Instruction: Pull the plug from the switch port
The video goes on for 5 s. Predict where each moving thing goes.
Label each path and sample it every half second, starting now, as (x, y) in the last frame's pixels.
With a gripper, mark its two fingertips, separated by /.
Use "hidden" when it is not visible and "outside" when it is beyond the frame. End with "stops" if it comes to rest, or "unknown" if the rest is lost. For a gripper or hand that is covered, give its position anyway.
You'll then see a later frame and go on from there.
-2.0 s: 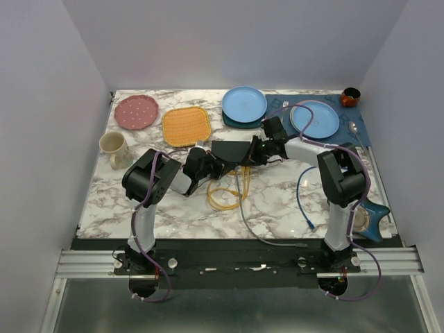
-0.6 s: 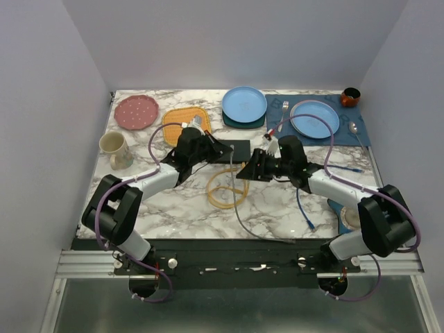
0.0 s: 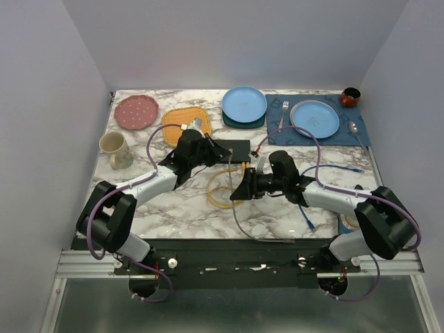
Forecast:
grey ethernet cable: (245, 210) (248, 208) (284, 172) (304, 179) stops
yellow ethernet cable: (228, 190) (228, 190) (228, 190) (228, 190) (228, 190) (228, 190) (228, 190) (228, 190) (229, 191) (224, 193) (220, 194)
robot's left gripper: (230, 152)/(230, 152) (220, 155)/(227, 151) (202, 160)/(214, 150) (199, 172)/(211, 161) (208, 174)/(219, 166) (219, 171)/(228, 164) (224, 169)/(232, 162) (225, 170)/(232, 163) (221, 173)/(228, 166) (219, 171)/(225, 164) (210, 155)/(217, 148)
robot's right gripper: (230, 197)/(235, 197) (236, 193)/(236, 193) (292, 149)/(292, 149) (306, 145)/(316, 159) (260, 134)/(263, 137) (245, 137)/(245, 137) (240, 132)/(240, 132) (240, 139)/(240, 139) (242, 137)/(242, 137) (245, 144)/(245, 144) (253, 146)/(253, 146)

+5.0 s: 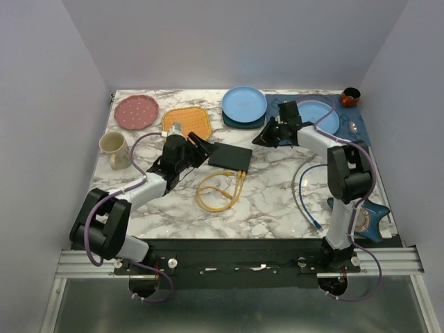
robot's left gripper: (210, 154)/(218, 147) (233, 175)/(240, 170) (234, 176)/(241, 170) (229, 177)/(236, 171) (226, 176)/(233, 170) (237, 178)/(243, 172) (238, 176)/(242, 170) (235, 174)/(238, 168) stops
robot's right gripper: (253, 143)/(254, 143) (239, 151)/(239, 151) (238, 161)/(238, 161) stops

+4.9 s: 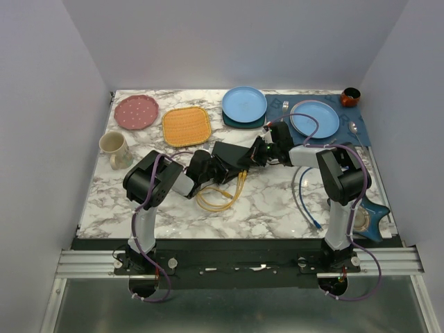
yellow ethernet cable: (221, 194) (221, 194) (221, 194) (221, 194) (219, 194) (218, 195) (222, 194) (226, 196) (246, 178) (296, 167) (315, 179)
robot's left gripper: (238, 172)/(239, 170) (239, 170)/(239, 170) (239, 170)/(239, 170) (239, 170)/(239, 170) (237, 172)/(237, 172) (232, 173)/(232, 173) (238, 159)/(238, 159) (245, 164)/(245, 164) (212, 152)/(226, 145) (209, 168)/(222, 160) (210, 175)/(222, 167)
robot's right gripper: (239, 162)/(239, 162) (239, 162)/(239, 162) (239, 162)/(239, 162) (243, 160)/(243, 160) (243, 173)/(243, 173) (242, 165)/(247, 168) (238, 184)/(244, 186) (238, 184)/(238, 184) (263, 165)/(263, 165) (326, 159)/(326, 159) (302, 147)/(311, 161)

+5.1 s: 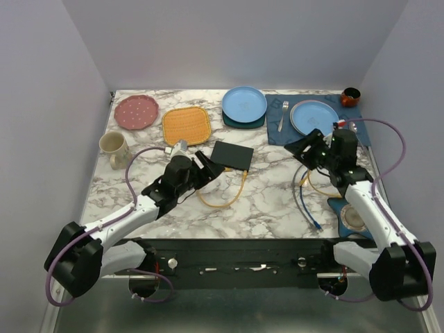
robot's left gripper: (211, 175)/(223, 167) (219, 178)/(230, 171) (231, 174)/(240, 168) (236, 175)/(243, 169) (240, 174)/(245, 169) (240, 173)/(245, 169) (242, 172)/(247, 169) (244, 171)/(247, 168) (244, 171)/(246, 169) stops
robot's right gripper: (287, 146)/(294, 155) (250, 144)/(250, 144) (241, 154)/(241, 154) stops

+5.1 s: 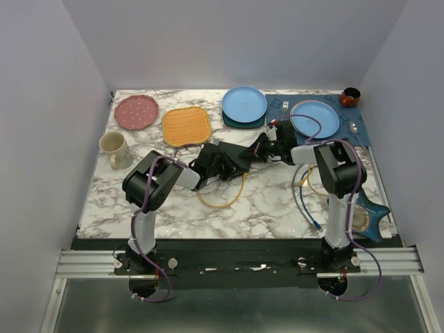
yellow ethernet cable: (221, 188) (221, 188) (221, 188) (222, 191) (222, 191) (221, 191) (215, 196) (219, 199) (258, 188) (288, 192) (292, 195)
robot's left gripper: (244, 171)/(244, 171) (244, 170)/(244, 170) (243, 172)/(243, 172) (241, 176)/(243, 173) (235, 178)/(245, 174) (242, 185)/(248, 185) (234, 194)/(234, 194) (232, 190)/(232, 190) (285, 165)/(285, 165) (313, 172)/(329, 184) (243, 162)/(263, 163)
robot's right gripper: (240, 156)/(240, 156) (240, 156)/(240, 156) (241, 157)/(241, 157) (241, 158)/(241, 158) (242, 158)/(242, 158) (249, 145)/(249, 145) (261, 151)/(261, 151) (273, 157)/(273, 157) (296, 137)/(296, 137) (309, 134)/(309, 134) (286, 141)/(286, 141)

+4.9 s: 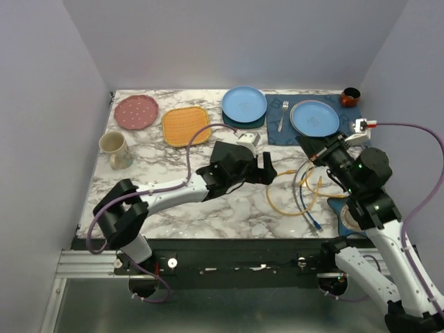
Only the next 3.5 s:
black network switch: (232, 155) (232, 155) (232, 155) (232, 156) (233, 163) (228, 177) stops
robot's left gripper: (256, 169)/(275, 173) (213, 151)/(218, 150) (199, 154)/(200, 153) (209, 152)/(210, 152) (211, 163)/(212, 163) (204, 178)/(205, 178) (185, 163)/(204, 154) (189, 165)/(210, 160)
robot's right gripper: (298, 136)/(298, 136) (266, 156)/(266, 156) (260, 159)/(260, 159) (257, 158)/(257, 158) (255, 160)/(255, 160) (250, 176)/(250, 176) (261, 145)/(274, 148) (253, 152)/(272, 152)

